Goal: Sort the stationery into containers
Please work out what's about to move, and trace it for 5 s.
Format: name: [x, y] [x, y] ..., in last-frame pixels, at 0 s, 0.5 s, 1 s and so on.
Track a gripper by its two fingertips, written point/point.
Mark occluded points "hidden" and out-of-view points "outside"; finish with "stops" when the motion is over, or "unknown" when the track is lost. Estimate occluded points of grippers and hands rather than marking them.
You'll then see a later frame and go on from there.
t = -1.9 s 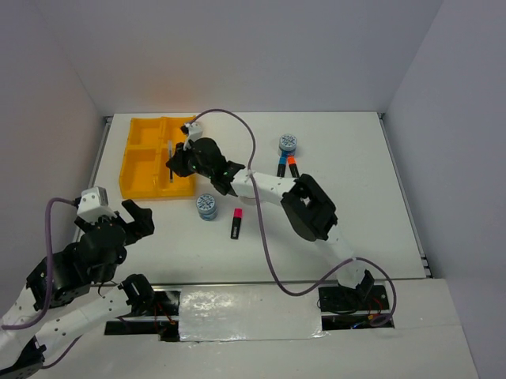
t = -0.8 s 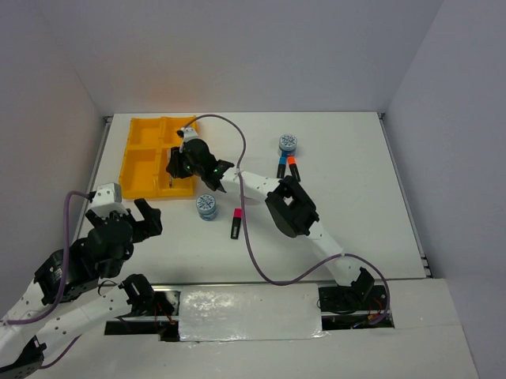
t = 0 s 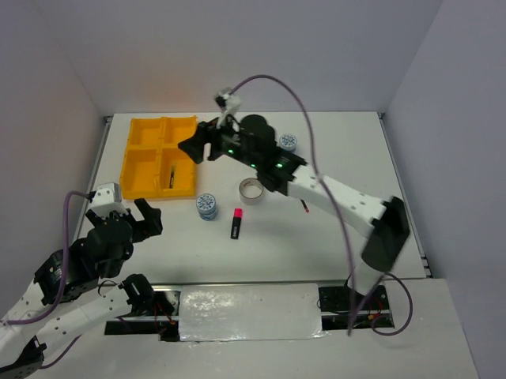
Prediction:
robot's left gripper: [129, 215]/[159, 209] [169, 212]/[198, 211] [227, 211]/[256, 212] [280, 199]/[303, 196] [290, 205]/[310, 202] [292, 204]/[307, 202] [291, 204]/[305, 203] [291, 204]/[297, 204] [266, 220]/[268, 220] [244, 244]/[246, 244] [219, 218]/[221, 218]
robot's right gripper: [179, 144]/[196, 134] [284, 197]/[310, 194] [306, 194]/[330, 202] [350, 180]/[371, 199] [357, 179]/[380, 195] [348, 185]/[372, 198] [347, 187]/[372, 199] [347, 188]/[371, 198] [345, 189]/[370, 199] [318, 187]/[341, 192] [310, 188]/[333, 199]

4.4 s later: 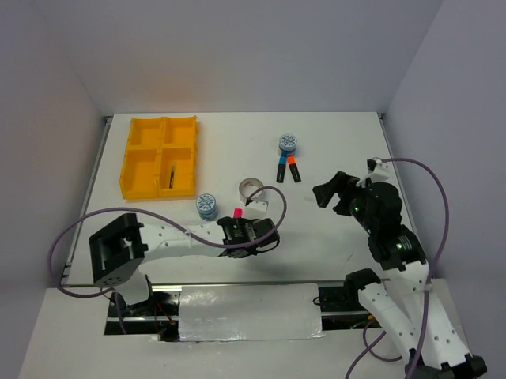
red pen: hidden hidden [177, 215] [183, 216] [182, 217] [181, 217] [180, 216] [180, 216] [204, 221] [230, 224] [239, 224]
clear pen cap: [309, 199] [309, 199] [309, 199] [309, 199] [309, 199] hidden hidden hidden hidden hidden [263, 189]
robot's left gripper: [244, 242]/[246, 243] [214, 218]/[216, 218] [172, 225]/[174, 225] [179, 228]/[181, 228] [178, 228]/[180, 228] [176, 227]/[178, 227] [176, 227]/[178, 227] [176, 226]/[179, 227] [189, 225]/[191, 226] [227, 231]/[229, 232] [237, 231]/[238, 232]
robot's right gripper: [315, 188]/[339, 193] [310, 187]/[332, 198] [292, 184]/[314, 180] [294, 202]/[311, 189] [297, 203]/[311, 191] [298, 202]/[310, 193] [305, 199]/[309, 197] [305, 201]/[307, 200] [290, 180]/[293, 180] [263, 183]/[265, 184] [267, 184]/[269, 185]

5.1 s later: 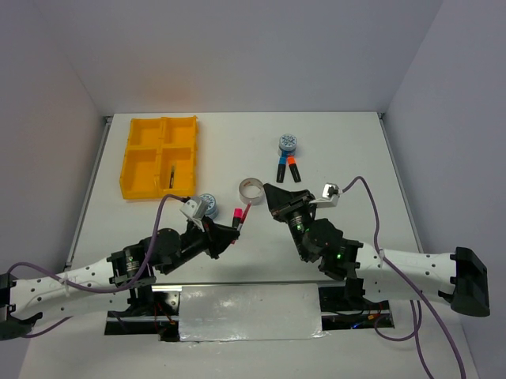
red pen: [241, 223] [241, 223] [240, 223] [236, 222] [234, 222] [232, 223] [230, 222] [229, 243] [229, 294] [211, 300] [197, 304]
clear pen cap: [263, 189] [256, 191] [251, 194] [245, 195] [239, 197] [238, 198] [237, 200] [234, 205] [230, 218] [247, 211] [262, 210]
robot's left gripper: [237, 230]/[238, 231] [237, 230]/[239, 231] [235, 230]/[237, 231] [232, 229]/[234, 230] [231, 229]/[233, 230] [228, 229]/[229, 230] [226, 229]/[228, 230] [223, 227]/[224, 229] [219, 216]/[219, 216] [200, 218]/[217, 221] [198, 272]/[225, 271]
robot's right gripper: [267, 184]/[268, 185] [259, 185]/[261, 186] [255, 187]/[257, 188] [249, 191]/[251, 191] [241, 191]/[243, 191] [241, 195]/[243, 195] [237, 198]/[240, 197] [234, 200]/[237, 199] [230, 216]/[233, 215] [246, 211]/[249, 210] [265, 207]/[268, 206]

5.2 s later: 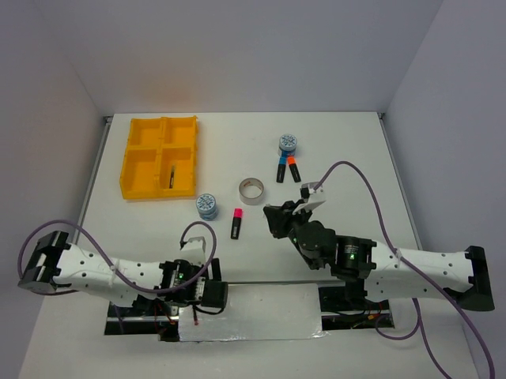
red pen: [193, 305] hidden hidden hidden hidden hidden [243, 236] [247, 237] [247, 240] stops
clear pen cap: [266, 211] [264, 213] [265, 214] [266, 214] [265, 212] [256, 201] [246, 203] [246, 210] [250, 208] stops
robot's left gripper: [191, 290]/[218, 287] [182, 300]/[209, 298] [188, 302]/[210, 300] [200, 301]/[201, 301] [225, 281]/[226, 281] [234, 245]/[235, 246] [245, 235]/[246, 236] [249, 237]/[249, 238] [248, 240]/[249, 241] stops
robot's right gripper: [266, 206]/[269, 206] [263, 209]/[267, 208] [264, 211]/[267, 210] [269, 209]/[272, 209] [266, 208]/[269, 207] [266, 190]/[268, 188] [244, 199]/[246, 197] [244, 207]/[247, 204] [251, 203]/[253, 200] [251, 206]/[253, 204] [250, 208]/[252, 206]

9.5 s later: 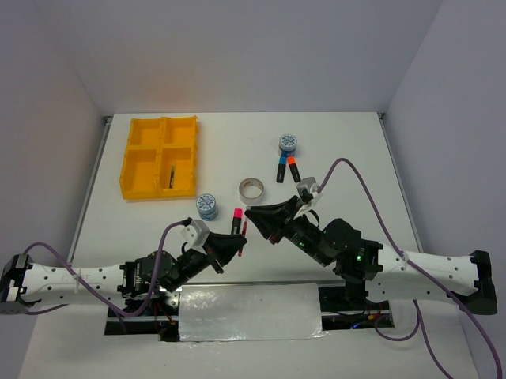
robot's right gripper: [247, 209]/[249, 207] [246, 208]/[248, 206] [246, 208]/[248, 205] [244, 208]/[247, 205] [244, 208]/[247, 206] [242, 210]/[244, 208] [243, 211]/[245, 209] [241, 213]/[244, 211] [238, 220]/[245, 214] [237, 222]/[243, 216] [237, 223]/[239, 221]

